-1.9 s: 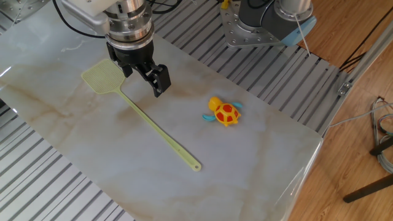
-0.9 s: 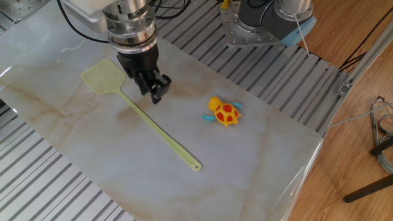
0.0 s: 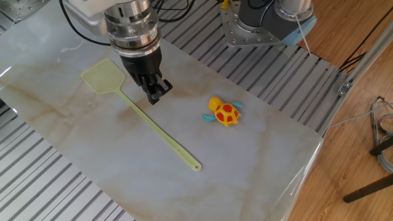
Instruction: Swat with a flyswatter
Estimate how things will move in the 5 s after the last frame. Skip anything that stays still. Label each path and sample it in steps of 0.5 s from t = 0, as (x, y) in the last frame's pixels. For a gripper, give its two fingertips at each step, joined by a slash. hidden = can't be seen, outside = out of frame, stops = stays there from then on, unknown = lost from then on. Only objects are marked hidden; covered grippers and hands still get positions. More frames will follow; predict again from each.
gripper: (154, 100)/(154, 100) (152, 101)/(152, 100) (152, 101)/(151, 101) (151, 101)/(151, 101) (148, 105)/(147, 105) (148, 107)/(147, 107) (146, 103)/(146, 103) (147, 103)/(147, 102) (149, 100)/(148, 99) (148, 100)/(147, 100) (140, 108)/(139, 108)

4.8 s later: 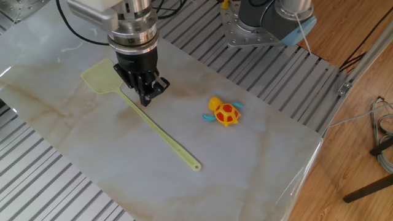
gripper: (146, 102)/(146, 102) (139, 111)/(127, 105) (145, 118)/(143, 117) (157, 118)/(137, 112) (163, 122)/(141, 120) (164, 130)/(144, 131) (173, 136)/(153, 141) (178, 144)/(161, 150) (176, 141)/(161, 148) (176, 139)/(161, 147) (179, 141)/(165, 150)

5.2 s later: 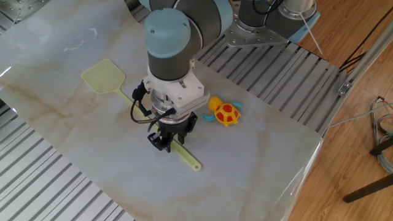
light green flyswatter: (139, 112) (139, 112) (139, 112) (139, 112) (146, 110) (148, 111) (146, 120) (148, 136) (146, 121) (144, 108) (140, 131)
gripper: (181, 142)/(168, 150) (182, 142)/(170, 150) (184, 144)/(172, 152) (184, 146)/(173, 153) (180, 151)/(180, 151) (180, 148)/(179, 148) (177, 153)/(177, 154) (179, 181)/(178, 181) (176, 170)/(175, 170) (173, 153)/(172, 153) (171, 168)/(170, 168)

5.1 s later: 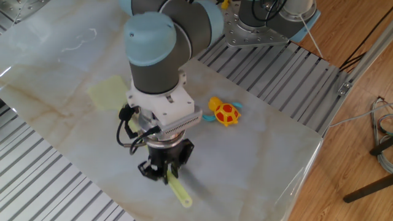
light green flyswatter: (139, 138) (138, 128) (139, 126) (141, 126) (144, 128) (148, 133) (150, 129) (145, 123) (144, 125) stops
gripper: (171, 176)/(170, 176) (172, 177)/(172, 177) (169, 155)/(168, 155) (170, 156)/(170, 157) (174, 170)/(174, 170) (178, 176)/(178, 176) (178, 169)/(177, 169) (174, 166)/(173, 166) (180, 161)/(162, 169) (176, 160)/(163, 166) (162, 151)/(162, 151)

